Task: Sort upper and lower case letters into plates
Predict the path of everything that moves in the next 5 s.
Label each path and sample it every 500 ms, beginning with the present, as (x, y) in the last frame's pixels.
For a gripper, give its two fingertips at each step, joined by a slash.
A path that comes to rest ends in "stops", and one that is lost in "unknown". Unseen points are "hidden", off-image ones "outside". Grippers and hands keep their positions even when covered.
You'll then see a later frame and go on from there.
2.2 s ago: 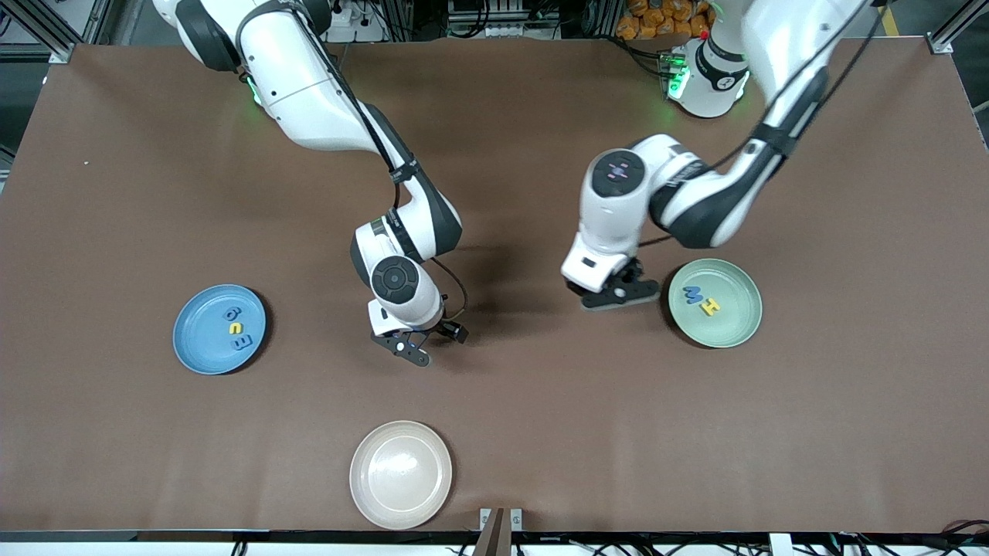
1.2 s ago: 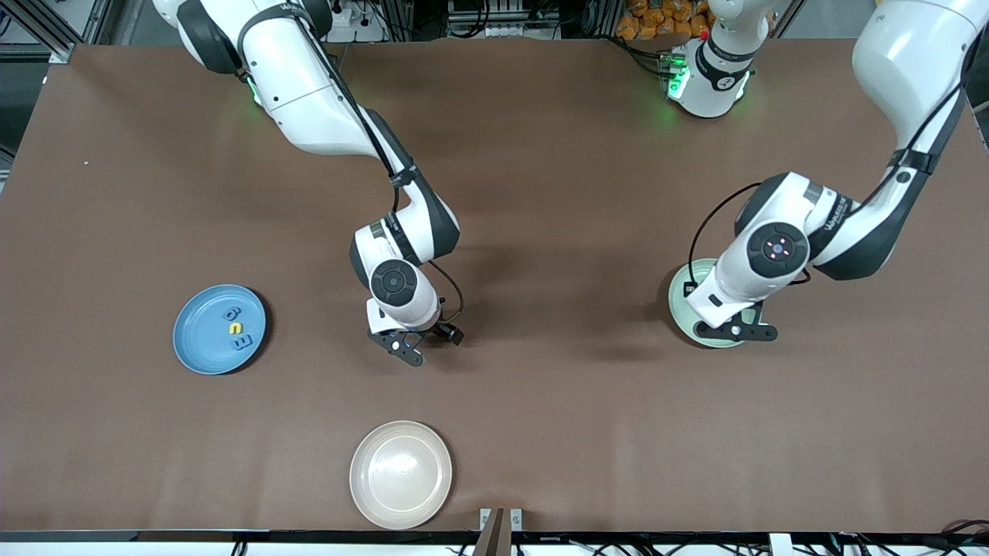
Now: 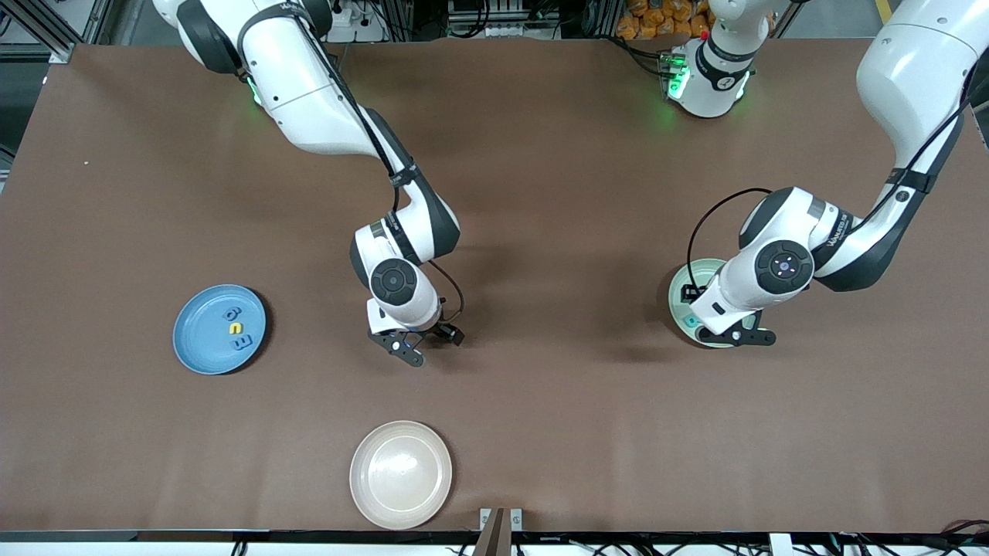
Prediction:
robot's left gripper: (692, 300)/(727, 301) (692, 301)/(725, 302) (682, 299)/(707, 300) (628, 289)/(652, 287) (568, 265)/(591, 262) (533, 255)/(555, 251) (501, 243)/(523, 239) (470, 231)/(492, 228) (454, 225)/(478, 221) (446, 227)/(471, 223) (442, 227)/(467, 223)
robot's right gripper: (418, 317)/(451, 337) (429, 322)/(445, 332) (430, 323)/(444, 332) (402, 338)/(416, 346) (338, 352)/(353, 361) (268, 346)/(284, 352) (216, 340)/(233, 344) (189, 336)/(217, 340) (164, 326)/(208, 327) (161, 311)/(208, 310) (155, 296)/(204, 292)

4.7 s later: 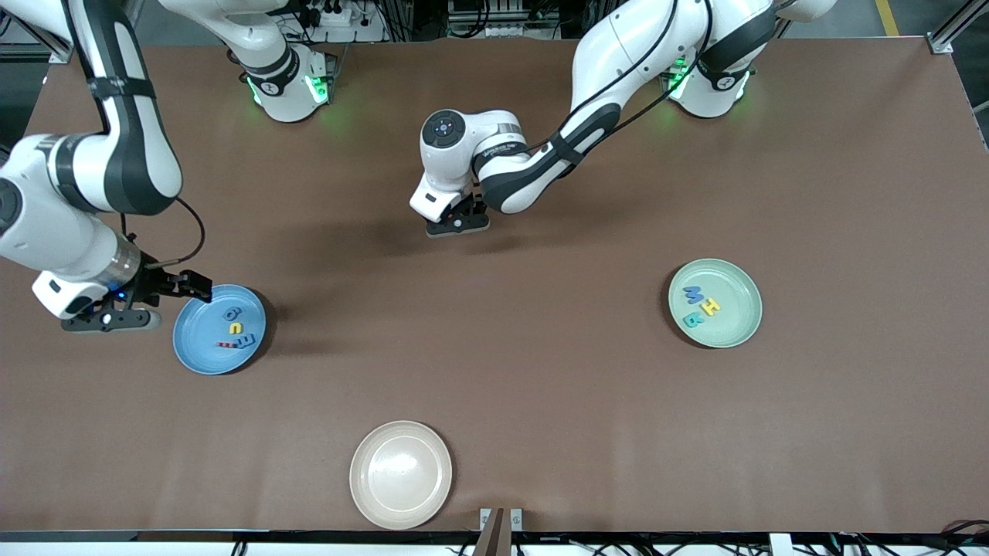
robot's left gripper: (442, 225)/(467, 221) (440, 228)/(465, 224) (438, 227)/(463, 223) (438, 223)/(461, 220) (443, 227)/(457, 225) (448, 247)/(463, 243) (471, 262)/(487, 257) (509, 273)/(526, 269) (549, 271)/(566, 266) (600, 278)/(617, 274) (656, 286)/(674, 283)
robot's right gripper: (159, 302)/(208, 298) (154, 290)/(204, 286) (145, 283)/(196, 279) (130, 276)/(183, 272) (114, 262)/(169, 258) (87, 244)/(147, 240) (56, 227)/(120, 222) (39, 205)/(106, 200) stops

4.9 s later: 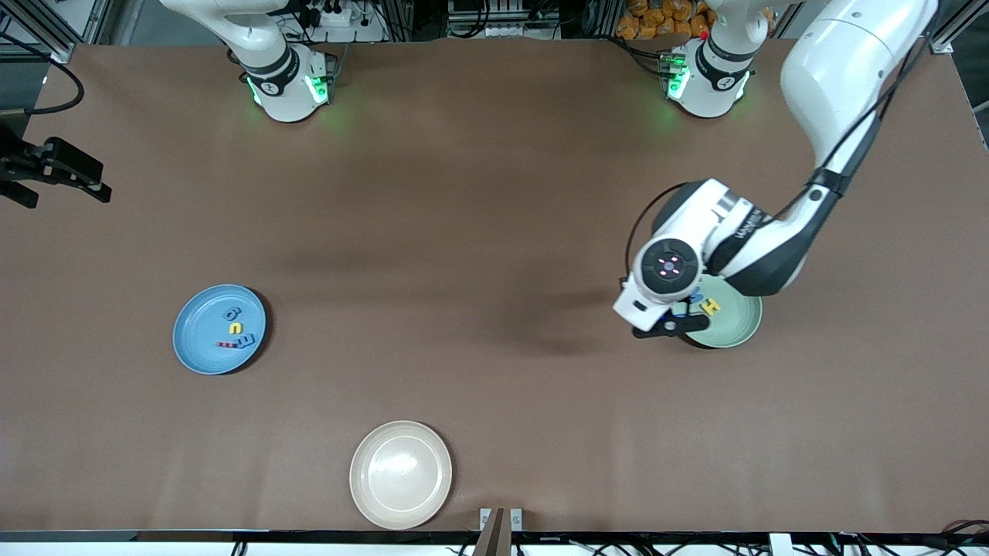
robot's left gripper: (649, 285)/(667, 282) (682, 296)/(699, 292) (692, 299)/(710, 296) (682, 302)/(722, 294) (680, 301)/(728, 294) (687, 286)/(739, 278) (692, 274)/(747, 264) (691, 261)/(748, 249) (699, 248)/(759, 239) (735, 234)/(798, 229) (761, 226)/(823, 222)

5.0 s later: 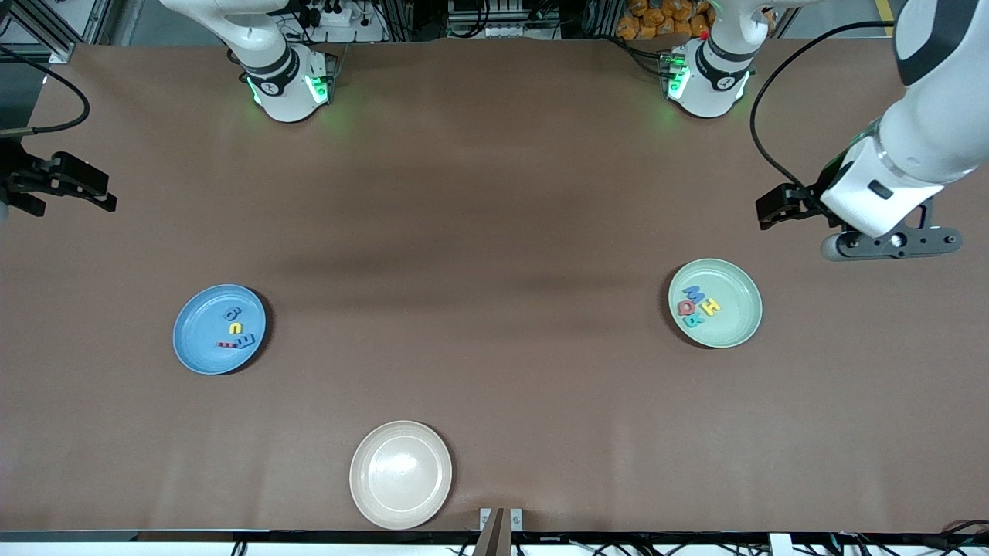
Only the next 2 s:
robot's left gripper: (763, 225)/(825, 222) (791, 220)/(853, 219) (798, 203)/(861, 203) (804, 185)/(868, 185) (825, 179)/(891, 183)

